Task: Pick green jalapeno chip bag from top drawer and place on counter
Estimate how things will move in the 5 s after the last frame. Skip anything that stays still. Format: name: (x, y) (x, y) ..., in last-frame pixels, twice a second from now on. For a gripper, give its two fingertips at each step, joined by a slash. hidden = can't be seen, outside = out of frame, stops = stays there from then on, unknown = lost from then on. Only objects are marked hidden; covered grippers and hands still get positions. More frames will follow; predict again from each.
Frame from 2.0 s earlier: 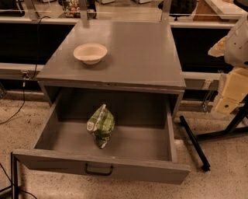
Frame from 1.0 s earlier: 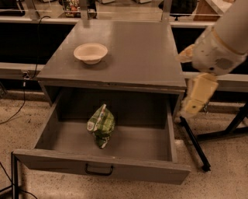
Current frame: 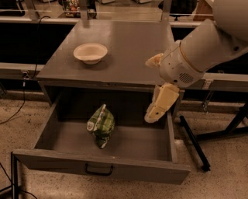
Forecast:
robot gripper: (148, 120)/(146, 64) (126, 137)/(126, 83) (103, 154)/(105, 102) (95, 154)/(101, 105) (95, 152)/(103, 104) (95, 148)/(111, 100) (98, 139)/(122, 97) (99, 130)/(126, 94) (98, 127)/(126, 94) (97, 129)/(124, 95) (96, 131)/(121, 96)

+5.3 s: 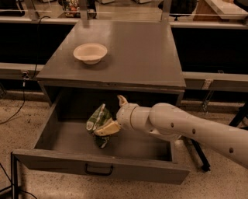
green jalapeno chip bag: (101, 125) (101, 125) (100, 125) (98, 126) (98, 128) (90, 118) (81, 99) (78, 78) (93, 60) (103, 49) (114, 44)
robot gripper: (95, 133)/(119, 96) (92, 135)/(113, 100) (92, 132)/(106, 105) (92, 125)/(101, 110) (94, 120)/(99, 113) (87, 109)/(92, 102) (75, 87)/(81, 80) (70, 63)/(78, 55) (85, 43)/(93, 35) (95, 29)/(105, 21) (109, 25)/(118, 19)

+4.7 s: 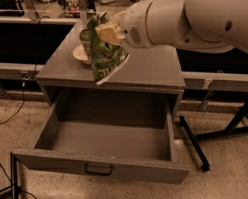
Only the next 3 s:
green jalapeno chip bag: (104, 49) (119, 42) (134, 42) (139, 45) (141, 49) (140, 52) (141, 63)
robot gripper: (96, 29)/(105, 21) (116, 24)/(125, 17) (134, 25)/(143, 20) (139, 29)/(146, 24) (141, 34)/(148, 30) (138, 34)/(148, 29) (132, 37)/(149, 28)

